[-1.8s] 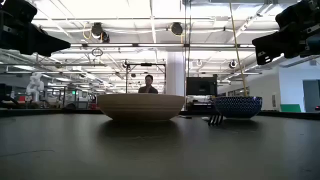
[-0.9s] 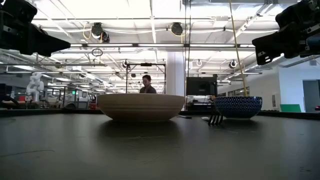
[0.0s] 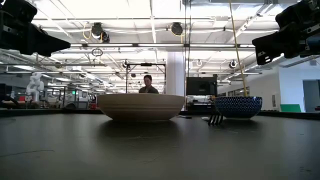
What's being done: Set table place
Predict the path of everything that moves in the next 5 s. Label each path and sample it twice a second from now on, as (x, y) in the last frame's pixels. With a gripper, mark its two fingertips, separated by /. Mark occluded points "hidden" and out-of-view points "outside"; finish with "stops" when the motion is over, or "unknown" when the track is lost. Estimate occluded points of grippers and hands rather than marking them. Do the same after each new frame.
left gripper: (70, 44)/(70, 46) (70, 44)/(70, 46) (70, 44)/(70, 46) (70, 44)/(70, 46) (70, 44)/(70, 46) (70, 44)/(70, 46) (70, 44)/(70, 46) (70, 44)/(70, 46) (71, 35)/(70, 38) (71, 26)/(71, 29) (72, 23)/(72, 25)
right gripper: (252, 41)/(253, 43) (252, 41)/(253, 43) (252, 41)/(253, 43) (252, 41)/(253, 43) (252, 41)/(253, 43) (252, 41)/(253, 43) (252, 41)/(253, 43) (252, 40)/(253, 43) (252, 39)/(252, 42) (252, 38)/(252, 41) (244, 33)/(245, 35)

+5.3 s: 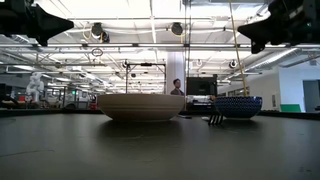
blue patterned bowl: (238, 107) (238, 107) (238, 107) (238, 107) (238, 107) (238, 107) (238, 107) (238, 107) (235, 105) (228, 99) (223, 94)
right gripper: (238, 28)/(238, 30) (228, 38)/(228, 39) (239, 65)/(238, 65) (249, 83)/(245, 83) (253, 90)/(243, 92) (253, 99)/(242, 100) (249, 108)/(239, 107) (245, 110)/(239, 108) (241, 107)/(239, 106) (236, 102)/(235, 100) (232, 95)/(231, 93)

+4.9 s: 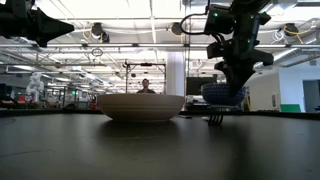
blue patterned bowl: (223, 95) (221, 88) (227, 72) (219, 67) (195, 62) (170, 62) (156, 72) (148, 80) (143, 87) (142, 91) (144, 98)
right gripper: (232, 97)/(231, 95) (230, 88)/(229, 86) (235, 69)/(234, 67) (229, 64)/(227, 62) (203, 60)/(202, 59) (175, 60)/(175, 59) (163, 71)/(162, 69) (155, 81)/(155, 79) (152, 92)/(151, 89) (151, 96)/(150, 94) (152, 103)/(151, 101)

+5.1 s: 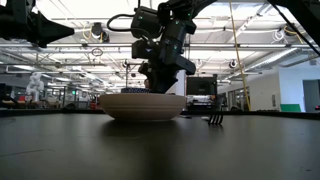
right gripper: (152, 105)/(151, 103) (153, 106)/(153, 104) (158, 107)/(154, 105) (159, 107)/(153, 105) (160, 104)/(152, 102) (160, 91)/(155, 91) (172, 83)/(168, 82) (185, 83)/(182, 82) (198, 83)/(196, 82) (209, 84)/(207, 82) (211, 86)/(208, 84)

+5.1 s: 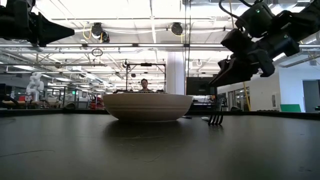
fork with blue handle: (212, 120) (212, 120) (212, 120) (212, 120) (212, 120) (212, 120) (212, 120) (212, 120) (189, 97) (161, 89) (132, 86)
left gripper: (74, 30)/(74, 33) (74, 30)/(74, 33) (74, 32)/(74, 35) (74, 34)/(74, 37) (74, 35)/(74, 38) (74, 37)/(74, 40) (74, 38)/(74, 42) (74, 39)/(74, 42) (74, 39)/(74, 42) (73, 37)/(73, 41) (71, 35)/(71, 39)
right gripper: (211, 87)/(208, 84) (219, 87)/(214, 86) (220, 93)/(213, 92) (220, 99)/(212, 97) (220, 105)/(211, 103) (215, 112)/(209, 112) (211, 120)/(207, 120) (211, 123)/(207, 123) (196, 104)/(193, 103) (171, 97)/(168, 96) (145, 95)/(141, 94)

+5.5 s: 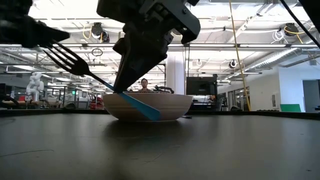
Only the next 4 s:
fork with blue handle: (103, 82) (104, 83) (102, 82) (101, 83) (105, 87) (123, 116) (120, 122) (118, 125) (118, 125)
left gripper: (69, 33)/(70, 37) (61, 33)/(62, 38) (72, 39)/(73, 42) (75, 40)/(75, 43) (75, 42)/(75, 46) stops
right gripper: (118, 93)/(115, 91) (118, 94)/(115, 92) (116, 93)/(113, 92) (115, 93)/(112, 92) (117, 96)/(114, 94) (135, 118)/(133, 116) (132, 123)/(131, 121) (126, 67)/(124, 65) (168, 17)/(168, 17)

